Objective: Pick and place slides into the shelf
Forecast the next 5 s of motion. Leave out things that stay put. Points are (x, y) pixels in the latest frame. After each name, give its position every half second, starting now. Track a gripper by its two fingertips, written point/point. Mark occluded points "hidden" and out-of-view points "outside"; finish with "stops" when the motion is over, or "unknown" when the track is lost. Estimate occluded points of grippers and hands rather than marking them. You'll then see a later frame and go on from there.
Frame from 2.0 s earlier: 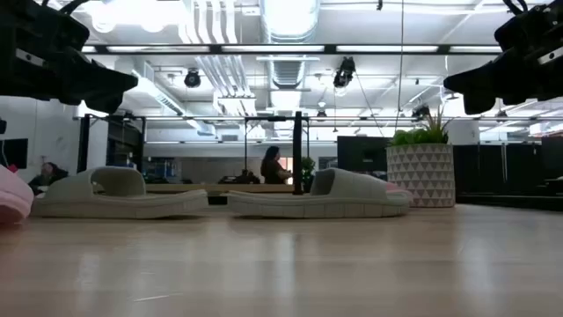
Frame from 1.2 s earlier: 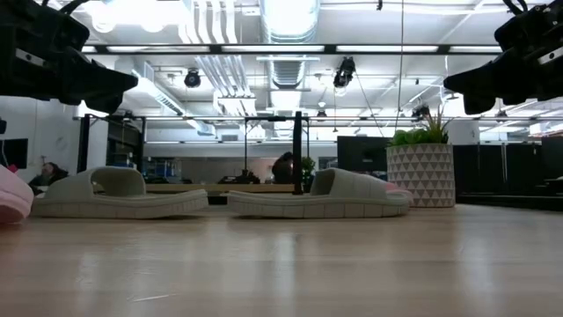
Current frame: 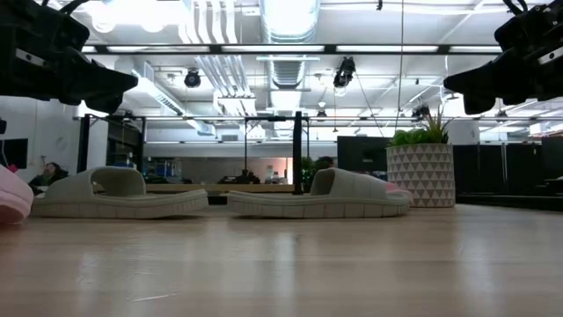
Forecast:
robot's left gripper: (132, 85)/(132, 85) (132, 85)/(132, 85) (132, 85)/(132, 85) (132, 85)/(132, 85) (132, 85)/(132, 85) (135, 64)/(135, 64) (153, 63)/(149, 60) (157, 42)/(154, 33) stops
robot's right gripper: (444, 85)/(444, 85) (444, 85)/(444, 85) (444, 85)/(444, 85) (444, 85)/(444, 85) (444, 82)/(444, 82) (435, 62)/(435, 62) (418, 74)/(415, 77) (380, 66)/(375, 63) (369, 138)/(365, 125) (377, 177)/(371, 163) (386, 198)/(380, 181)

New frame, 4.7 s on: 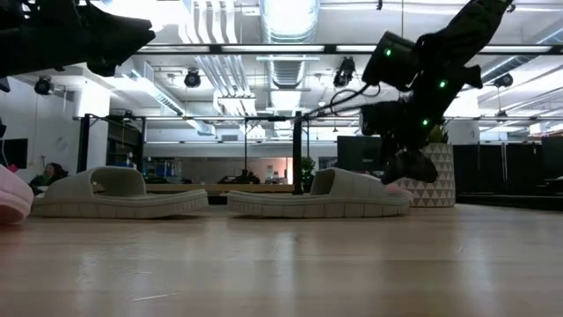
pink slide sandal: (369, 191) (369, 191) (368, 191) (366, 189) (362, 163) (354, 108) (319, 69) (289, 68) (266, 76) (258, 82) (238, 83)
robot's left gripper: (156, 39)/(153, 31) (156, 39)/(153, 31) (156, 39)/(154, 31) (156, 39)/(153, 31) (156, 38)/(153, 31) (155, 38)/(153, 30) (156, 38)/(154, 33) (155, 38)/(154, 34) (162, 53)/(163, 56) (165, 62)/(166, 69) (178, 76)/(178, 86)
robot's right gripper: (382, 184)/(377, 168) (380, 197)/(375, 179) (378, 194)/(374, 176) (375, 185)/(375, 184) (368, 155)/(368, 155) (371, 95)/(371, 95) (338, 50)/(338, 50) (289, 53)/(289, 53) (283, 60)/(283, 60) (280, 70)/(280, 70) (258, 65)/(258, 65)

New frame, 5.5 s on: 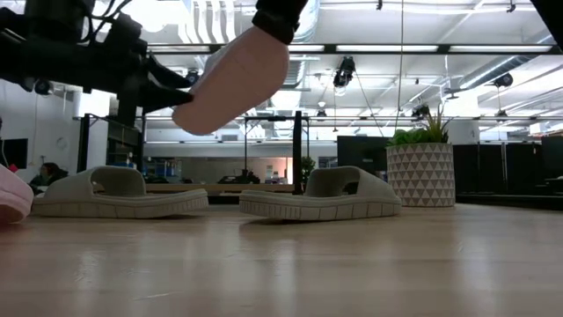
pink slide sandal: (231, 81) (226, 81) (228, 81) (227, 76) (224, 72) (226, 62) (227, 52) (233, 48) (256, 68) (261, 85) (261, 89)
robot's left gripper: (188, 80)/(190, 93) (198, 84)/(200, 99) (205, 95)/(205, 99) (204, 96)/(204, 100) (202, 87)/(202, 90) (204, 73)/(205, 76) (206, 58)/(206, 61) (205, 54)/(206, 61) (206, 38)/(209, 53) (224, 32)/(226, 49) (248, 36)/(251, 56)
robot's right gripper: (254, 64)/(254, 64) (250, 64)/(250, 64) (250, 62)/(250, 62) (261, 13)/(261, 11) outside (273, 2)/outside (265, 1)/outside (268, 10)/(267, 9) (275, 44)/(275, 43) (274, 67)/(274, 66) (275, 69)/(276, 68)

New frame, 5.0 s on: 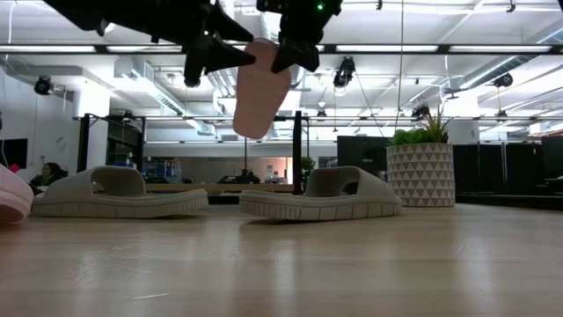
pink slide sandal: (261, 89) (262, 89) (262, 88) (260, 84) (261, 82) (264, 78) (263, 89) (264, 107) (265, 125) (265, 144) (264, 159)
robot's left gripper: (248, 36)/(251, 56) (258, 39)/(259, 57) (258, 45)/(259, 47) (257, 44)/(258, 53) (256, 48)/(256, 52) (257, 50)/(257, 53) (249, 62)/(248, 64) (247, 81)/(247, 83) (256, 112)/(256, 114) (257, 127)/(256, 132) (254, 134)/(250, 145)
robot's right gripper: (275, 69)/(276, 68) (276, 71)/(276, 70) (276, 70)/(276, 68) (276, 67)/(276, 66) (276, 66)/(276, 65) (278, 62)/(279, 55) (295, 19)/(299, 14) (303, 3)/(305, 3) (305, 18)/(307, 17) stops

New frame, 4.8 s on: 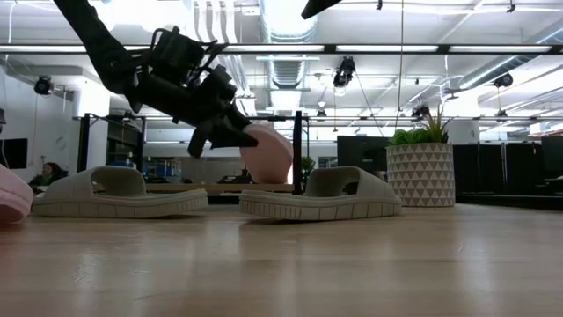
pink slide sandal: (266, 155) (261, 166) (260, 169) (260, 169) (260, 169) (262, 168) (264, 166) (266, 165) stops
robot's left gripper: (255, 130)/(253, 139) (252, 139)/(248, 151) (250, 130)/(250, 140) (248, 129)/(248, 146) (254, 142)/(255, 162) (260, 151)/(260, 162) (263, 150)/(263, 150) (265, 149)/(265, 150) (267, 149)/(268, 154) (264, 148)/(264, 167) (262, 128)/(262, 148)

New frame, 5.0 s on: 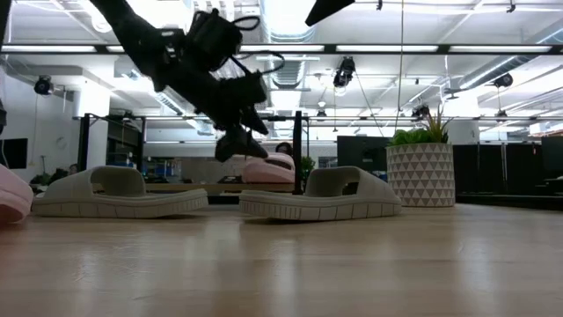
robot's left gripper: (263, 129)/(263, 150) (252, 82)/(242, 87) (225, 69)/(211, 62) (219, 97)/(205, 88) (213, 102)/(204, 85) (213, 65)/(203, 33) outside outside outside outside outside
robot's right gripper: (309, 26)/(310, 25) (315, 27)/(316, 27) (328, 45)/(328, 44) (344, 84)/(345, 82) (339, 80)/(340, 79) (339, 80)/(339, 79) (338, 79)/(339, 79) (333, 72)/(335, 72) (335, 74)/(337, 74) (335, 74)/(337, 74) (337, 80)/(339, 80)

